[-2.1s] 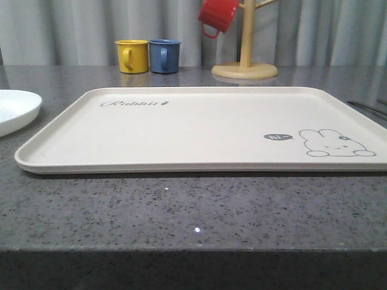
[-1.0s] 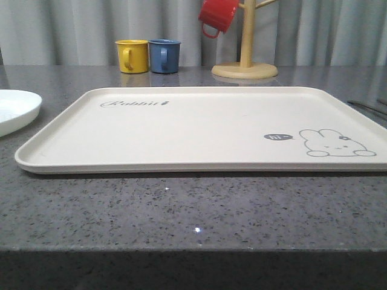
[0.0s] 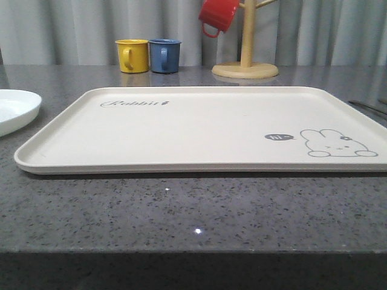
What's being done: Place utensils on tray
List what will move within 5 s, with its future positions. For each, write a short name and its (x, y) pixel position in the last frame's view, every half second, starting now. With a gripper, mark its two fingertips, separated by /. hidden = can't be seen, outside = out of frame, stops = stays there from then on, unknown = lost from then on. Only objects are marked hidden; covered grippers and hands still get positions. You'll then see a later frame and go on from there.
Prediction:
white round plate: (15, 111) (15, 111) (15, 111) (15, 111) (15, 111) (14, 98) (17, 33) (67, 25) (148, 110) (152, 118) (154, 123)
left gripper: outside outside outside outside (0, 124)/(5, 144) (0, 109)/(2, 123) (0, 35)/(1, 48) outside (168, 109)/(187, 123) (172, 101)/(201, 118) (152, 71)/(180, 82)

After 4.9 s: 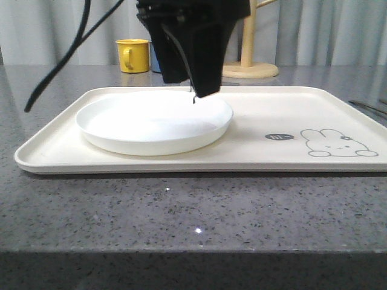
left gripper: (175, 82)/(208, 95) (77, 36)/(93, 39) outside outside outside outside outside outside outside outside outside

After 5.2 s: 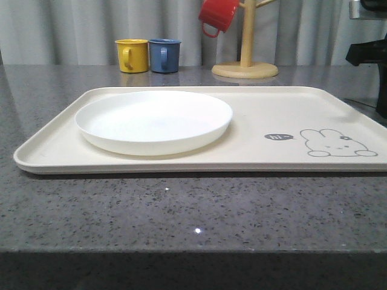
metal fork: (370, 107) (365, 71) (311, 82) (272, 123) (271, 129) stops
pair of metal chopsticks: hidden (383, 101) (383, 101) (383, 101) (383, 101) (383, 101) (383, 101) (383, 101) (383, 92) (365, 85) (338, 92)
right gripper: (381, 115)/(386, 117) (373, 77)/(381, 79) (289, 78)/(298, 79) (257, 117)/(266, 117) (252, 120)/(268, 121) outside outside outside outside outside (329, 90)/(341, 92)

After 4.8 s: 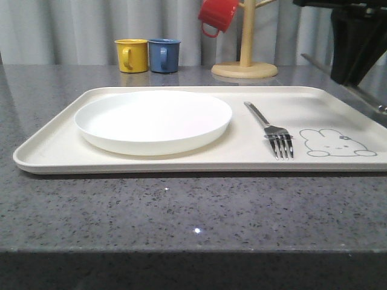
pair of metal chopsticks: (346, 85) (324, 103) (308, 119) (312, 121) (313, 122) (313, 130) stops
right gripper: (337, 82)/(350, 85) (316, 101)/(328, 104) (299, 117)/(311, 120) (302, 120)/(315, 122) (302, 120)/(316, 123) (299, 118)/(322, 122) (357, 50)/(379, 50) outside outside outside outside

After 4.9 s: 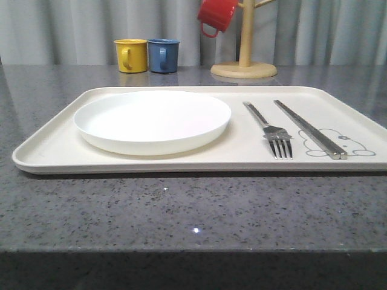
metal spoon: hidden (360, 81) (352, 117) (351, 124) (350, 127) stops
right gripper: outside (335, 75)/(345, 77) (325, 108)/(335, 110) (325, 112)/(337, 113) (322, 103)/(345, 103) outside outside outside outside outside outside

